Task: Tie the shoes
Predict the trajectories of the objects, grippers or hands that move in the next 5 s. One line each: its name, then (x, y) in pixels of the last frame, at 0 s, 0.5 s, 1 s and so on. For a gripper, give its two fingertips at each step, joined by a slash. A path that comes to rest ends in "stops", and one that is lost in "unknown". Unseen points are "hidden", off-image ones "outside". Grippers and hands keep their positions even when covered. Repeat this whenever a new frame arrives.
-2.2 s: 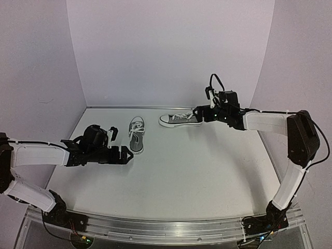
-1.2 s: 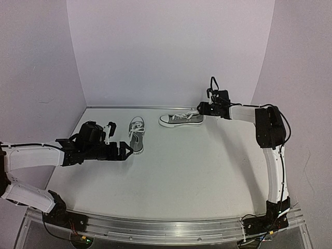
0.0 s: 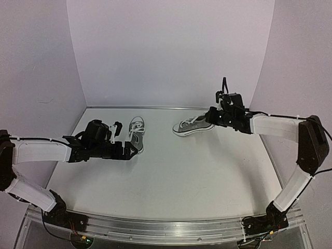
gray sneaker with white laces: (193, 126) (187, 148) (186, 150) (186, 150) (183, 153) (168, 167) (167, 173) stops
left gripper: (137, 152)/(139, 150) (143, 153)/(144, 150) (147, 153)/(148, 150) (147, 153)/(148, 150) (147, 153)/(148, 150) (149, 154)/(150, 151) (160, 169)/(161, 166) (189, 189)/(190, 186) (189, 189)/(191, 187) (184, 189)/(185, 188) (179, 196)/(180, 195)
right gripper: (206, 116)/(205, 114) (185, 152)/(184, 150) (195, 140)/(194, 138) (191, 147)/(191, 144) (187, 155)/(186, 153) (173, 164)/(173, 162) (172, 149)/(171, 147) (203, 129)/(202, 126) (208, 131)/(208, 129) (208, 132)/(208, 130) (205, 137)/(205, 135)

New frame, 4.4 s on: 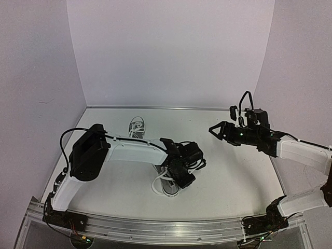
left gripper: (185, 187)/(186, 186) (179, 197)/(180, 196) (172, 182)/(172, 181) (153, 149)/(153, 148) (177, 123)/(177, 122) (201, 143)/(202, 141) (189, 160)/(191, 158) (183, 178)/(186, 175) (180, 186)/(183, 184) (174, 180)/(177, 179) (165, 169)/(167, 167)
right gripper: (209, 131)/(209, 129) (206, 136)/(206, 134) (202, 145)/(202, 143) (200, 150)/(200, 148) (200, 141)/(200, 139) (217, 136)/(217, 133) (215, 143)/(214, 141) (208, 153)/(208, 151) (207, 153)/(207, 151) (209, 150)/(208, 148) (209, 150)/(208, 148)

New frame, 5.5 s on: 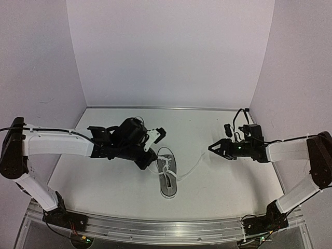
left gripper: (157, 158)/(157, 157) (143, 168)/(144, 166) (161, 175)/(162, 173) (165, 175)/(166, 173) (161, 173)/(161, 171) (160, 173)/(160, 172) (158, 168)/(158, 166) (152, 161)/(152, 160) (147, 157)/(147, 156) (144, 155)/(144, 154) (142, 155)/(142, 154)
right gripper: (209, 149)/(208, 147) (209, 153)/(208, 150) (209, 157)/(209, 155) (210, 158)/(210, 156) (209, 159)/(209, 157) (209, 160)/(208, 158) (204, 161)/(203, 159) (195, 160)/(194, 158) (192, 166)/(190, 164) (191, 163)/(189, 162) (190, 145)/(189, 144)

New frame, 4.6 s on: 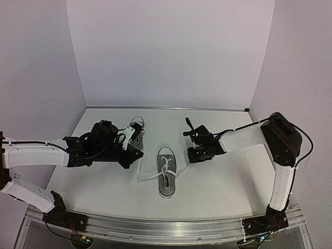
left gripper: (144, 155)/(144, 154) (141, 155)/(141, 154) (127, 161)/(127, 160) (121, 163)/(121, 162) (133, 164)/(133, 163) (147, 158)/(147, 157) (150, 154)/(150, 153) (160, 154)/(160, 153) (161, 162)/(161, 160) (159, 172)/(160, 168) (160, 178)/(160, 175)
right gripper: (190, 162)/(189, 161) (190, 142)/(189, 141) (145, 148)/(145, 146) (127, 158)/(126, 156) (163, 151)/(162, 149) (166, 167)/(166, 164) (167, 168)/(166, 166) (164, 166)/(164, 164) stops

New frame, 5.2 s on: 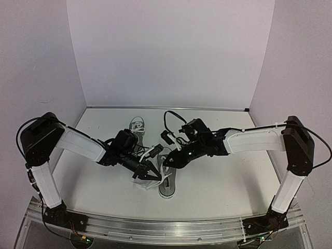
left gripper: (161, 179)/(161, 177) (164, 175)/(164, 173) (166, 173)/(166, 170) (166, 173)/(166, 170) (156, 172)/(156, 169) (142, 173)/(143, 171) (141, 183)/(143, 181) (144, 182)/(145, 181) (137, 154)/(137, 153) (118, 153)/(118, 151) (114, 159)/(115, 157)
right gripper: (163, 165)/(163, 163) (171, 162)/(171, 160) (170, 169)/(169, 166) (170, 169)/(169, 167) (170, 168)/(170, 167) (171, 168)/(170, 166) (172, 166)/(171, 165) (174, 164)/(173, 163) (194, 145)/(193, 144) (215, 157)/(215, 155) (220, 162)/(220, 160)

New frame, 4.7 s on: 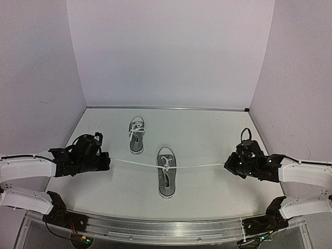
left gripper: (110, 160)/(110, 159) (118, 158)/(119, 156) (127, 155)/(128, 153) (141, 165)/(142, 162) (151, 171)/(154, 168) (150, 173)/(152, 170) (152, 171)/(153, 170) (154, 165)/(154, 164) (153, 160)/(154, 159) stops
right gripper: (225, 166)/(225, 164) (216, 159)/(216, 157) (208, 150)/(207, 148) (203, 136)/(203, 134) (197, 139)/(197, 136) (196, 141)/(196, 138) (191, 146)/(191, 143) (182, 151)/(182, 148) (169, 156)/(168, 154) (157, 164)/(156, 162) (156, 163)/(155, 161)

